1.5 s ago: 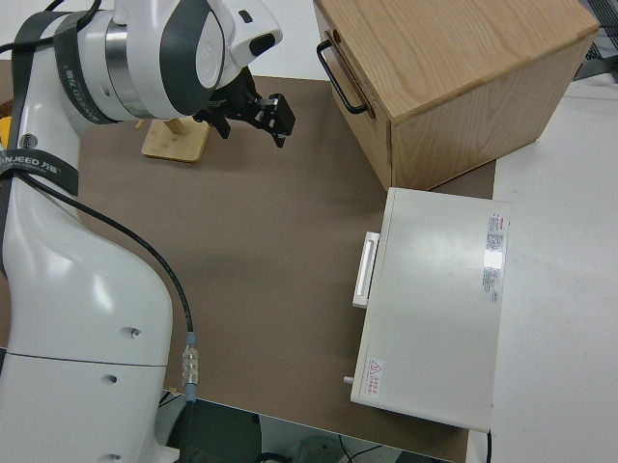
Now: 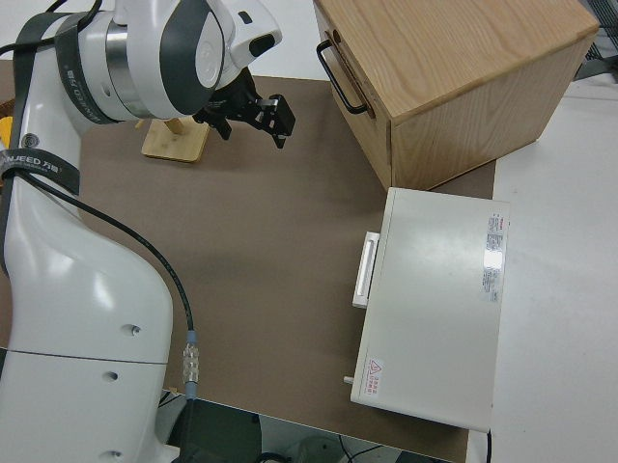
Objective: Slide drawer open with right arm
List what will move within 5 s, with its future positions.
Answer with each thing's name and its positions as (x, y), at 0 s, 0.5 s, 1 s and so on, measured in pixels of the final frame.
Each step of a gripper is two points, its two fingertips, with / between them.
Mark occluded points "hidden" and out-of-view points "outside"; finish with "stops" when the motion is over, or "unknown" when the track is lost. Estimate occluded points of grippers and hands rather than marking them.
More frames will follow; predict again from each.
robot's right gripper: (285, 144)/(235, 137) (288, 140)/(239, 138) (273, 128)/(233, 138) (277, 116)/(250, 139) (289, 90)/(275, 123) (291, 66)/(288, 104) (301, 47)/(306, 87) (312, 41)/(320, 81) (327, 43)/(334, 80) (333, 45)/(339, 72) (337, 55)/(338, 63)

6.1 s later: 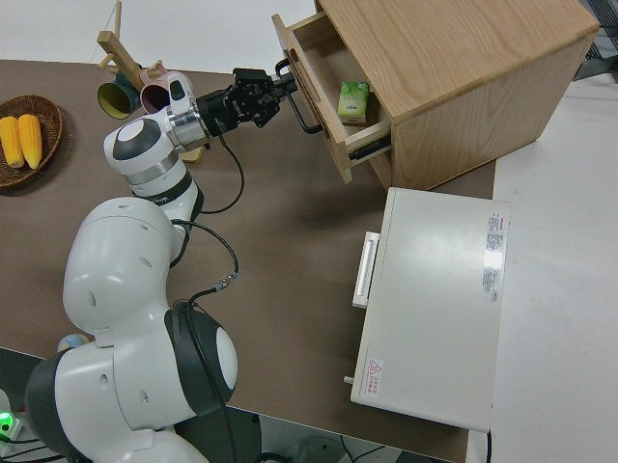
wooden drawer with black handle: (385, 70) (354, 85) (323, 99) (306, 107) (296, 112) stops
small green carton: (353, 102) (323, 117) (293, 131) (277, 140) (267, 145) stops
robot's right gripper: (287, 80)/(289, 87) (255, 95)/(259, 102) (227, 109)/(231, 116) (207, 120)/(211, 127) (206, 121)/(210, 127) (202, 115)/(212, 132) (190, 108)/(209, 138) (184, 114)/(202, 142) (162, 122)/(179, 149) (149, 144)/(155, 167) (148, 160)/(129, 173)

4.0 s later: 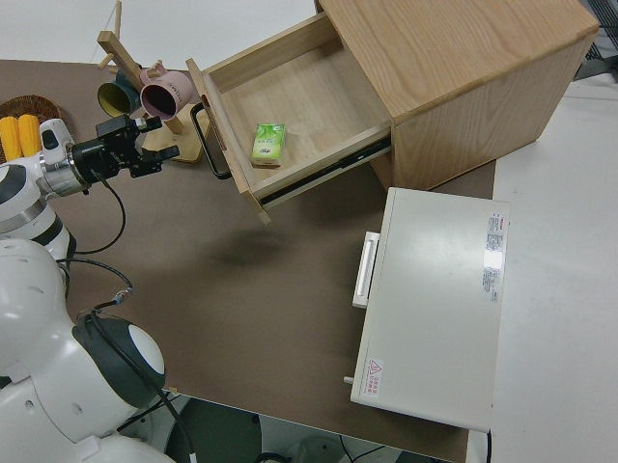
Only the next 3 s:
robot's right gripper: (162, 122)/(179, 149) (149, 144)/(155, 167) (148, 160)/(129, 173) (175, 149)/(136, 153) (234, 140)/(182, 136) (278, 152)/(225, 149) (294, 153)/(241, 150)

